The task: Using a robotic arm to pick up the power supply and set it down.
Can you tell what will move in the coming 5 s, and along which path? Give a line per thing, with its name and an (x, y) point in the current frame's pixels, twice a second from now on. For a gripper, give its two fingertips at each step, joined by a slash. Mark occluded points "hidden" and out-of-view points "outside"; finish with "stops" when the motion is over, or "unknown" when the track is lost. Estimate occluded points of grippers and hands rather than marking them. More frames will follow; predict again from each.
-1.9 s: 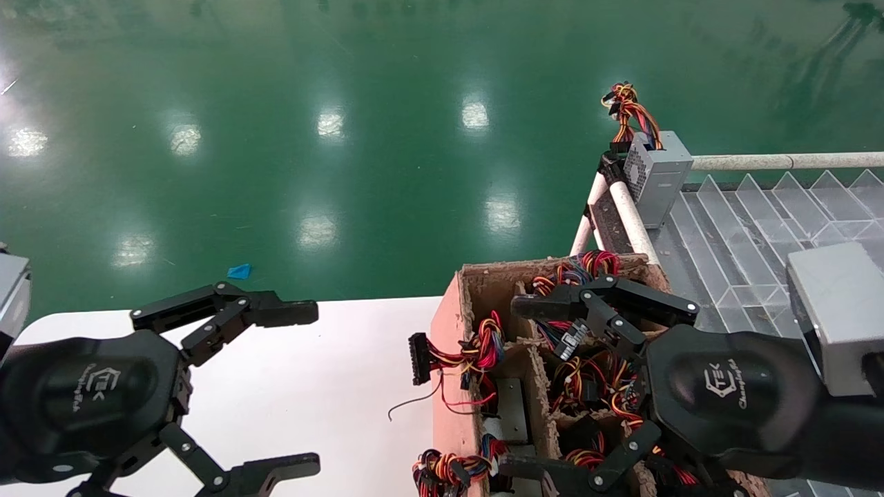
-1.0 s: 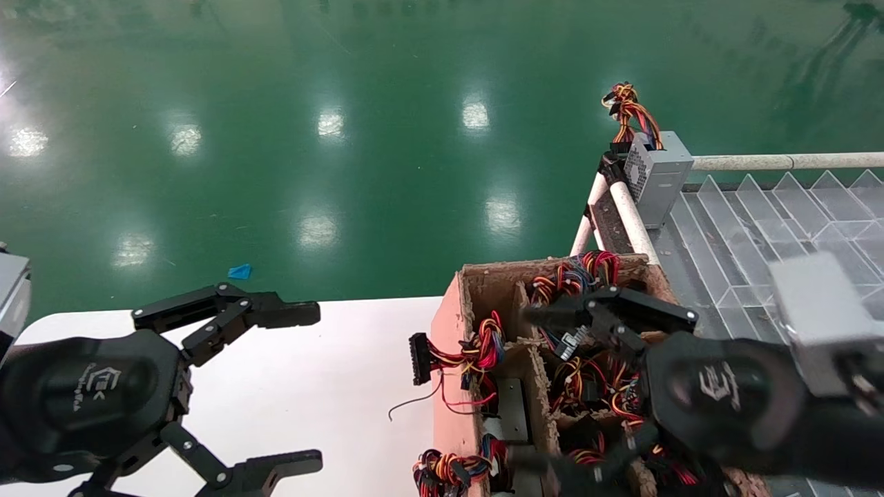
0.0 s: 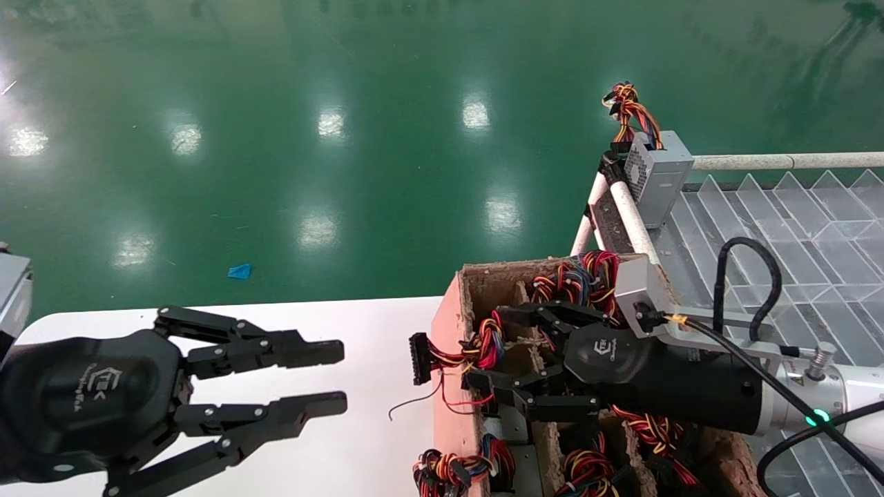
grey power supply with coloured cables: (493, 391) (492, 391) (492, 388) (499, 364) (519, 245) (605, 158) (704, 155) (761, 186) (750, 157) (716, 170) (709, 170)
robot's left gripper: (245, 465)/(246, 406) (250, 441)/(250, 425) stops
robot's right gripper: (468, 387)/(487, 332) (464, 387)/(477, 350) (466, 374)/(472, 356) (480, 309)/(485, 293) (528, 136)/(533, 116) (649, 2)/outside (760, 37)/(770, 20) (790, 73)/(800, 59) (783, 65)/(794, 53) (742, 91)/(750, 79) (727, 97)/(735, 85)

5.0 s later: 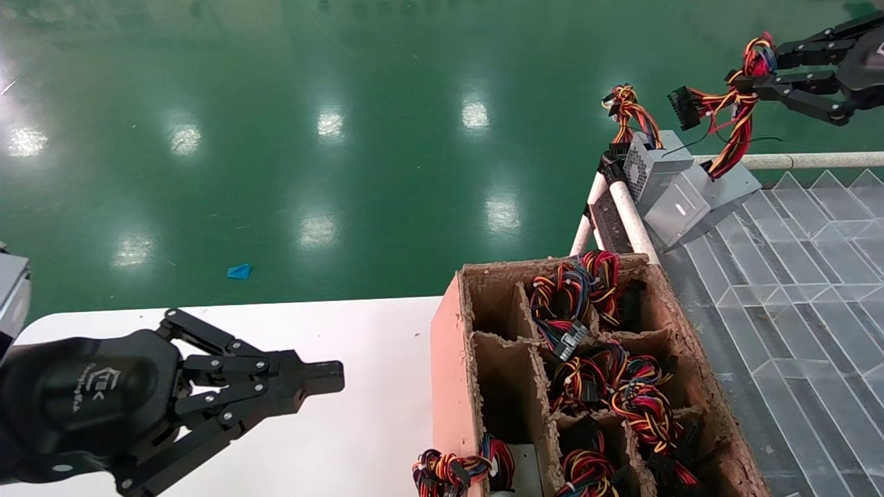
grey power supply with coloured cables: (709, 170) (704, 171) (704, 176) (696, 178) (684, 179) (681, 182) stops
robot's right gripper: (727, 97)/(735, 85) (724, 97)/(731, 84) (727, 98)/(735, 87) (708, 92)/(717, 82) (683, 97)/(692, 88) (669, 102)/(678, 94) (668, 93)/(681, 82) (662, 71)/(691, 43) (627, 93)/(669, 50) (585, 143)/(625, 92) (538, 237)/(568, 172)

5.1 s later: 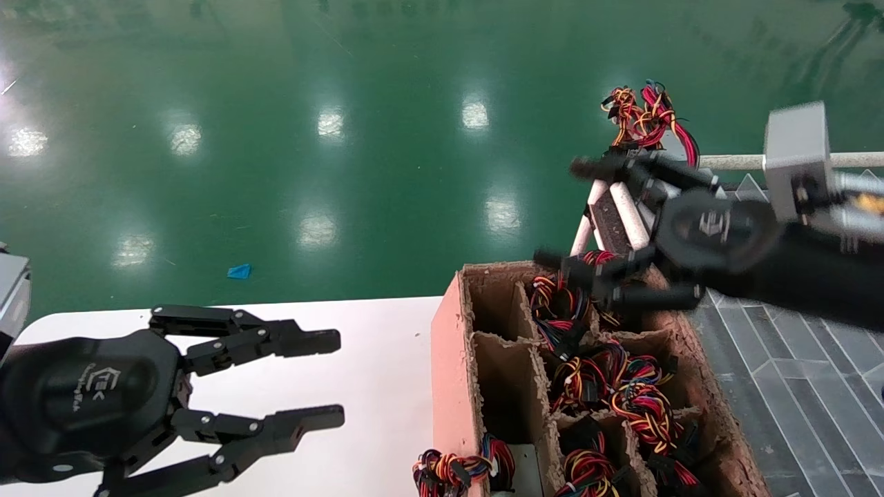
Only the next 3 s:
robot's left gripper: (247, 456)/(248, 412) (233, 496)/(236, 385) outside/(224, 372) stops
robot's right gripper: (529, 266)/(555, 195) (498, 463)/(505, 341) (497, 492)/(502, 360) (498, 475)/(504, 349) stops

